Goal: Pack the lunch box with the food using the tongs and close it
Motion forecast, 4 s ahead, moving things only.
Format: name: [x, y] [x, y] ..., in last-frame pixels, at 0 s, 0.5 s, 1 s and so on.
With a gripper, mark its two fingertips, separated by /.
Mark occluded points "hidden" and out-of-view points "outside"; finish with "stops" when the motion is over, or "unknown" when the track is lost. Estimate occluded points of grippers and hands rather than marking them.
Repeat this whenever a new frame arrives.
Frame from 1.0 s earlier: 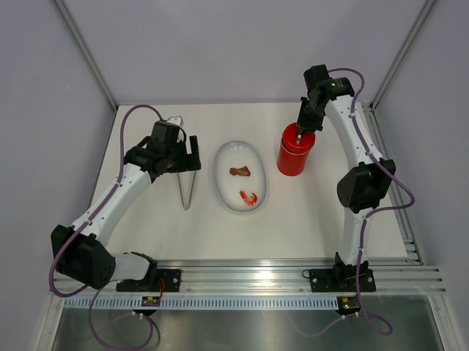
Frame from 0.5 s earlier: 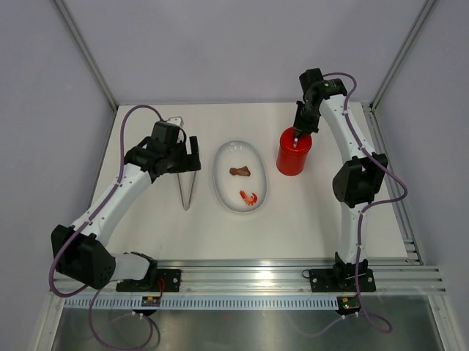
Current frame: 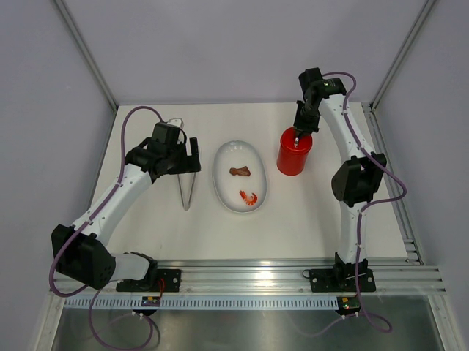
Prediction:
right gripper: [295, 137]/[299, 137] [296, 132]/[303, 133] [298, 120]/[308, 123] [296, 126]/[305, 128] [296, 123]/[306, 125] [291, 126]/[303, 129] [290, 129]/[304, 132] [298, 136]/[318, 141] [313, 157]/[331, 165]

